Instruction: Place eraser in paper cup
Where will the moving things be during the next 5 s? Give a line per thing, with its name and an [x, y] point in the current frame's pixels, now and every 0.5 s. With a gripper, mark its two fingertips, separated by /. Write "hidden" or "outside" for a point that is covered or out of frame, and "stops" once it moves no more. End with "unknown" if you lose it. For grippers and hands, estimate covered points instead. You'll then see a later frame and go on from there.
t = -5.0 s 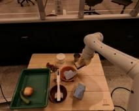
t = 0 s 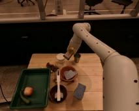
black eraser: [69, 54] [68, 55] [68, 55] [67, 56] [66, 56] [66, 56] [65, 57] [65, 57] stops
robot's right gripper: [70, 52]/[69, 52] [69, 52]/[68, 52] [68, 53]/[68, 52] [67, 53]/[67, 52] [67, 53]/[66, 53] [65, 54]/[65, 54] stops

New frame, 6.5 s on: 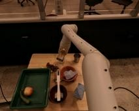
robot's right gripper: [61, 54]/[60, 54] [61, 54]/[60, 53] [64, 55]/[56, 53] [67, 55]/[54, 52] stops

